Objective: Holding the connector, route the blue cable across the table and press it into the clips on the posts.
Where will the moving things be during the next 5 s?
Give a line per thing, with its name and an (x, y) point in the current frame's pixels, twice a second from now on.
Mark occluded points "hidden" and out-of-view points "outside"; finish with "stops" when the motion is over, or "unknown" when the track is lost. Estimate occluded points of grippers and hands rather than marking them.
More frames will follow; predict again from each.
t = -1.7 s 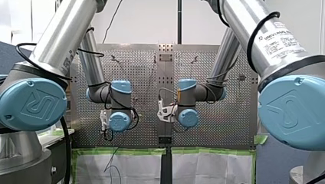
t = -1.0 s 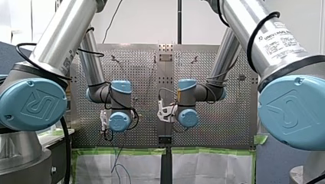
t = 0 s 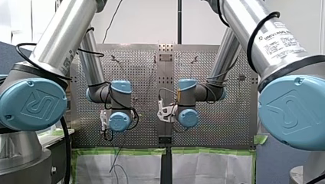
blue cable with connector: (122, 144) (122, 144) (122, 144) (122, 144) (121, 144) (121, 144) (121, 145) (121, 145) (120, 143) (116, 140) (113, 137)
robot's left gripper: (132, 111) (132, 111) (132, 111) (132, 111) (132, 111) (132, 111) (132, 114) (132, 115) (132, 115) (130, 115) (122, 106)
robot's right gripper: (174, 110) (174, 110) (174, 110) (174, 110) (174, 110) (174, 110) (174, 110) (174, 110) (169, 119) (172, 137) (167, 120)

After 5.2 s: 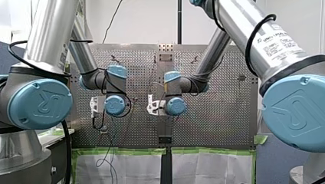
blue cable with connector: (112, 136) (108, 125) (101, 116) (97, 112) (93, 109) (91, 109) (90, 109) (89, 109) (88, 110) (88, 110) (93, 110)
robot's left gripper: (121, 103) (116, 86) (110, 68) (107, 62) (102, 57) (105, 57) (105, 58) (105, 62) (103, 63) (101, 66) (103, 68)
robot's right gripper: (162, 110) (152, 82) (147, 70) (142, 65) (141, 59) (140, 57) (139, 62) (139, 59) (141, 58) (140, 59) (143, 61)

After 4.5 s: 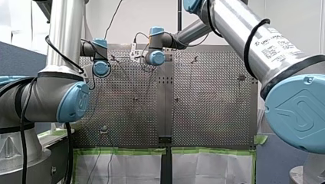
blue cable with connector: (88, 110) (93, 110) (97, 111) (100, 111) (101, 111) (102, 111) (101, 111) (101, 112) (100, 112) stops
robot's left gripper: (101, 66) (103, 68) (105, 64) (107, 56) (116, 56) (121, 54) (121, 55) (122, 60) (121, 61) (120, 68) (120, 84)
robot's right gripper: (140, 59) (143, 61) (143, 62) (144, 63) (144, 63) (145, 63) (145, 63) (145, 63) (145, 64) (145, 69) (147, 83)

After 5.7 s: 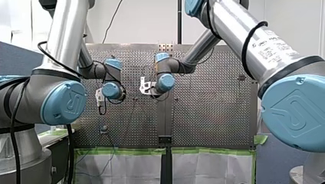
robot's left gripper: (123, 94) (123, 99) (125, 102) (125, 98) (123, 95) (123, 99) (122, 98) (125, 95) (135, 96) (145, 95) (144, 94)
robot's right gripper: (152, 95) (153, 96) (155, 100) (160, 98) (164, 97) (164, 97) (164, 97) (165, 98) (166, 96) (166, 94) (166, 90)

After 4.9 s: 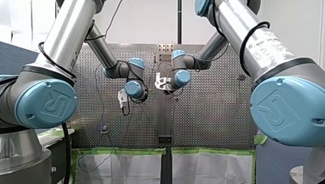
blue cable with connector: (104, 114) (104, 114) (104, 114) (104, 114) (104, 114) (104, 114) (104, 114) (103, 108) (102, 102) (105, 98) (108, 95)
robot's left gripper: (144, 95) (147, 97) (147, 96) (148, 98) (147, 99) (147, 99) (147, 99) (147, 87) (146, 79) (146, 65) (147, 64)
robot's right gripper: (166, 91) (165, 90) (165, 90) (166, 90) (167, 90) (167, 90) (168, 90) (168, 79) (169, 64) (169, 54) (172, 54)

